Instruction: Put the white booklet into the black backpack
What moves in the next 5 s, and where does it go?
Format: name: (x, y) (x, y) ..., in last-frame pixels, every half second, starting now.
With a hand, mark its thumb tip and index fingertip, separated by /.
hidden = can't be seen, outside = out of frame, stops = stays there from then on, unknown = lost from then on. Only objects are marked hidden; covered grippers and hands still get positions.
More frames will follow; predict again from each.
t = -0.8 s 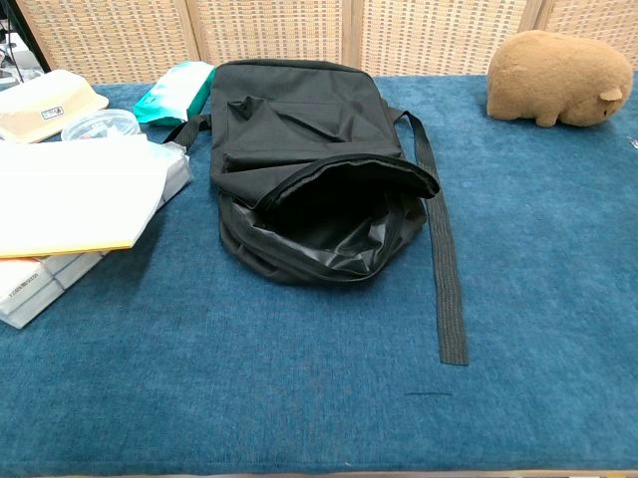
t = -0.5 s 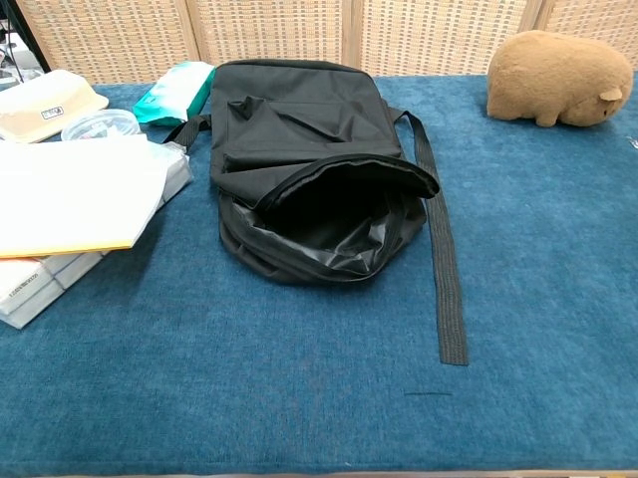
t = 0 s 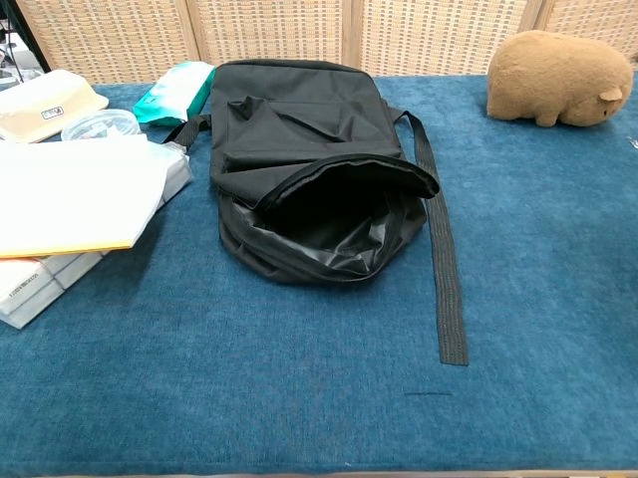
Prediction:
white booklet with yellow spine: (70, 195) (70, 195) (70, 195) (70, 195) (70, 195) (70, 195) (71, 194) (80, 183) (88, 176) (166, 183) (251, 197)
left robot hand: outside outside outside outside (6, 277)/(54, 140) (77, 274)/(120, 149) (99, 256)/(129, 182) (95, 224)/(102, 215) (97, 208)/(101, 198) (125, 219)/(134, 202) (165, 236)/(181, 213)
right robot hand: outside (486, 201)/(430, 84) (421, 206)/(382, 121) (392, 183)/(365, 135) (407, 151)/(381, 124) (410, 144)/(384, 120) (412, 142)/(385, 119) (410, 145)/(384, 122) (408, 140)/(382, 117) (410, 111)/(384, 90) (410, 85)/(383, 65)

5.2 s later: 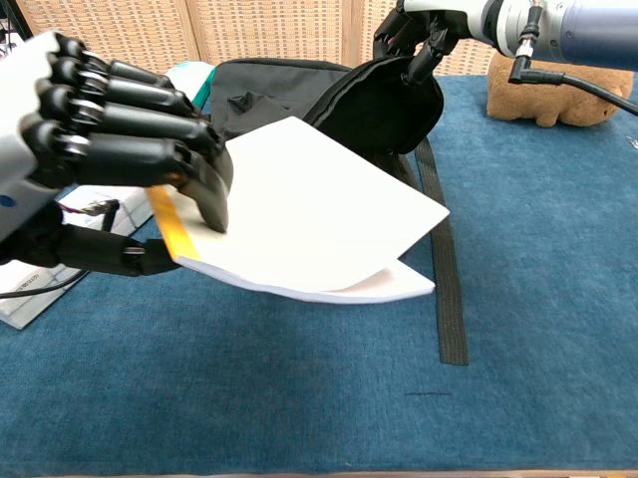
white booklet with yellow spine: (295, 213) (354, 229) (357, 209) (352, 216) (365, 226) (362, 218) (345, 204) (326, 190) (318, 184) stops
black backpack: (321, 164) (320, 162) (320, 158) (319, 159) (318, 153) (315, 149) (315, 150) (316, 151) (317, 153) (320, 157) (322, 163)
left robot hand: (199, 251)/(220, 230) (289, 257)/(303, 249) (307, 249)/(324, 240) (327, 244)/(340, 237) (340, 251)/(352, 248) (331, 236)/(339, 234) (316, 215)/(322, 209) (303, 200)/(310, 193) (289, 207)/(323, 181) (241, 214)/(312, 149) (153, 194)/(215, 100)
right robot hand: (406, 80)/(379, 60) (397, 66)/(370, 46) (399, 56)/(371, 35) (393, 57)/(359, 36) (378, 29)/(347, 13) (373, 18)/(341, 10) (384, 21)/(350, 13) (388, 24)/(351, 18) (385, 24)/(351, 15) (395, 30)/(364, 16) (417, 42)/(388, 30)

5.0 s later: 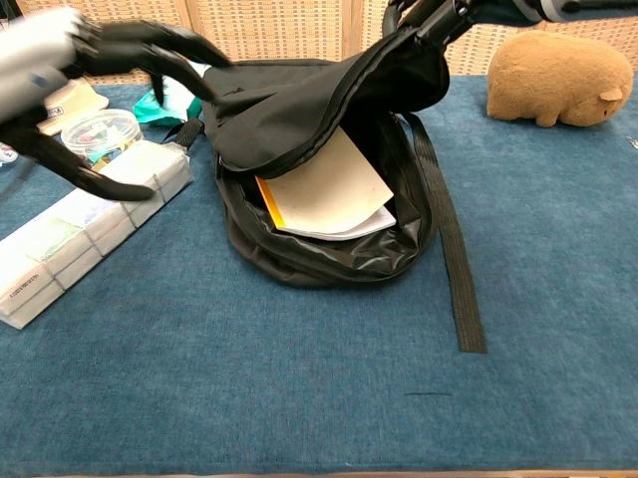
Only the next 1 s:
white booklet with yellow spine: (319, 183) (321, 195) (321, 201)
black backpack: (322, 163) (320, 180) (320, 181)
left robot hand: (153, 194)/(215, 100) (65, 125)/(103, 17) outside
right robot hand: (417, 42)/(388, 30) (411, 123)/(348, 107) (465, 150)/(420, 25)

